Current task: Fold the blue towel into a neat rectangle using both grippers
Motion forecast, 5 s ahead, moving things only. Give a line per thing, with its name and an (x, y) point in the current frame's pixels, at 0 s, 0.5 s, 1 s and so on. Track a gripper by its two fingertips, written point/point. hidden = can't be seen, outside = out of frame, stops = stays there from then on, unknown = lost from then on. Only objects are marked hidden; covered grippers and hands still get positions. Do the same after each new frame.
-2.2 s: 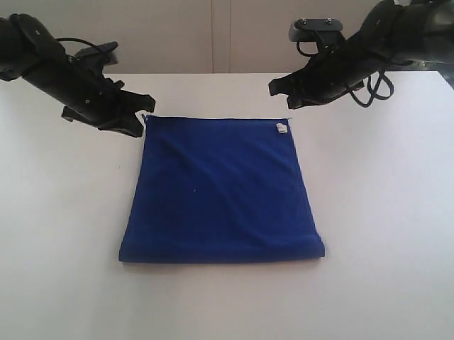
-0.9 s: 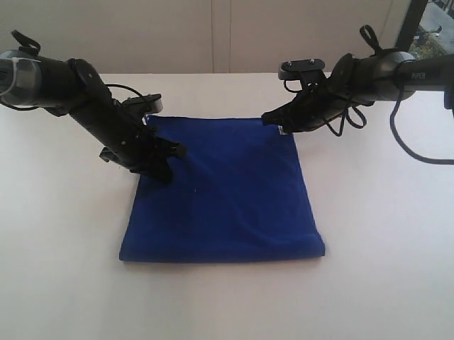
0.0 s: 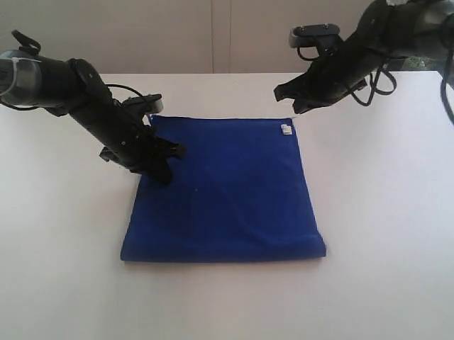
robot's left gripper: (171, 180)/(173, 180) (150, 188)/(152, 188) (150, 220)/(152, 220) (146, 237)/(148, 238) (146, 238)/(148, 239) (146, 238)/(148, 239) (146, 238)/(148, 239) (146, 238)/(148, 239) (146, 238)/(148, 239) (146, 230)/(148, 230) (149, 207)/(151, 208)
robot's right gripper: (297, 110)/(297, 110) (296, 156)/(296, 156) (278, 207)/(278, 207) (251, 223)/(251, 223) (265, 239)/(265, 239) (280, 239)/(280, 239) (284, 229)/(284, 228) (306, 237)/(307, 237) (311, 240)/(311, 240) (309, 205)/(309, 205) (310, 184)/(310, 184)

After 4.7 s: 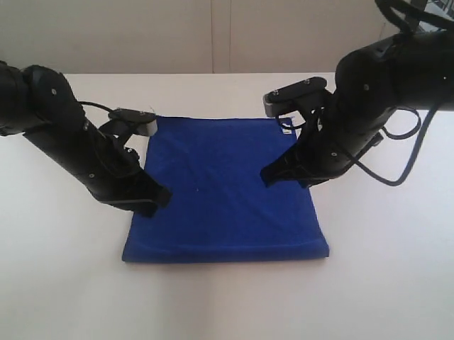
blue towel: (224, 191) (224, 191) (224, 191) (224, 191) (224, 191) (224, 191) (224, 191) (219, 200) (216, 209) (215, 198) (218, 188)
robot's left gripper: (151, 212)/(153, 212) (144, 224)/(145, 226) (146, 222)/(146, 236) (144, 226)/(144, 251) (138, 243)/(137, 268) (138, 250)/(137, 274) (140, 251)/(140, 255) (129, 271)/(128, 274) (121, 271)/(120, 274) (120, 215)/(121, 218) (138, 176)/(139, 179)
robot's right gripper: (303, 183)/(303, 183) (318, 197)/(318, 197) (326, 242)/(331, 220) (319, 256)/(321, 229) (308, 264)/(309, 236) (308, 275)/(309, 251) (307, 260)/(307, 258) (315, 261)/(315, 260) (313, 257)/(313, 256) (298, 198)/(298, 197) (294, 154)/(294, 153)

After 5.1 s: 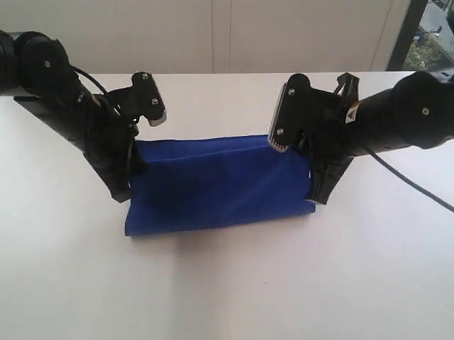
blue towel: (219, 186) (216, 172) (213, 165) (213, 165) (214, 166) (214, 168) (213, 169) (213, 169) (212, 169) (210, 170) (208, 171)
robot's left gripper: (141, 168)/(142, 171) (148, 129)/(150, 131) (136, 123)/(138, 125) (137, 121)/(140, 125) (130, 120)/(147, 133) (131, 150)/(133, 151) (91, 159)/(93, 158) (88, 170)/(90, 170) (89, 170)/(92, 170) (91, 167)/(93, 166) (91, 166)/(94, 166)
robot's right gripper: (298, 149)/(298, 148) (276, 130)/(276, 129) (276, 129)/(277, 128) (275, 119)/(276, 117) (271, 123)/(282, 113) (292, 136)/(292, 135) (293, 154)/(293, 153) (309, 159)/(309, 159) (306, 185)/(307, 185) (296, 196)/(296, 196) (299, 202)/(299, 202)

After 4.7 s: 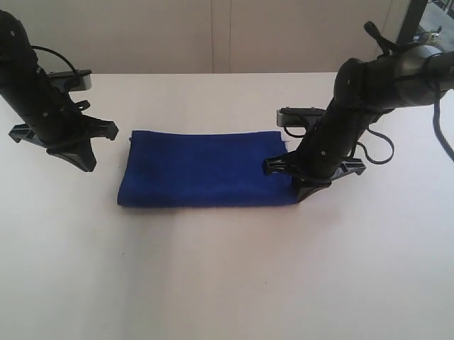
robot's left gripper: (91, 166)/(94, 166) (93, 166)/(95, 166) (139, 163)/(141, 163) (139, 187)/(141, 187) (139, 193)/(141, 193) stops
robot's right gripper: (293, 202)/(293, 202) (306, 184)/(306, 184) (277, 171)/(278, 171) (278, 184)/(278, 184) (280, 190)/(280, 190) (248, 180)/(248, 180) (223, 182)/(224, 182) (209, 179)/(209, 179) (216, 193)/(216, 193) (245, 191)/(246, 191) (282, 187)/(282, 187)

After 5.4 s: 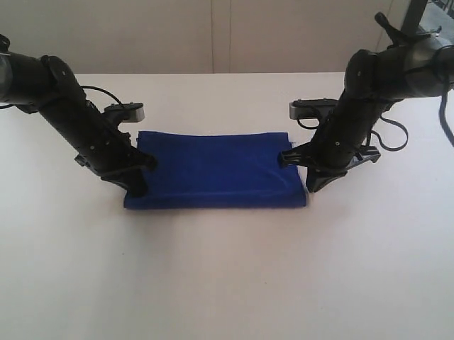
robot's left gripper: (143, 193)/(145, 193) (115, 160)/(117, 160) (51, 172)/(53, 172) (11, 161)/(15, 161) outside stops
robot's right gripper: (308, 189)/(309, 189) (313, 148)/(313, 148) (350, 159)/(350, 159) (395, 142)/(395, 142) (450, 122)/(450, 122) outside outside outside outside outside outside

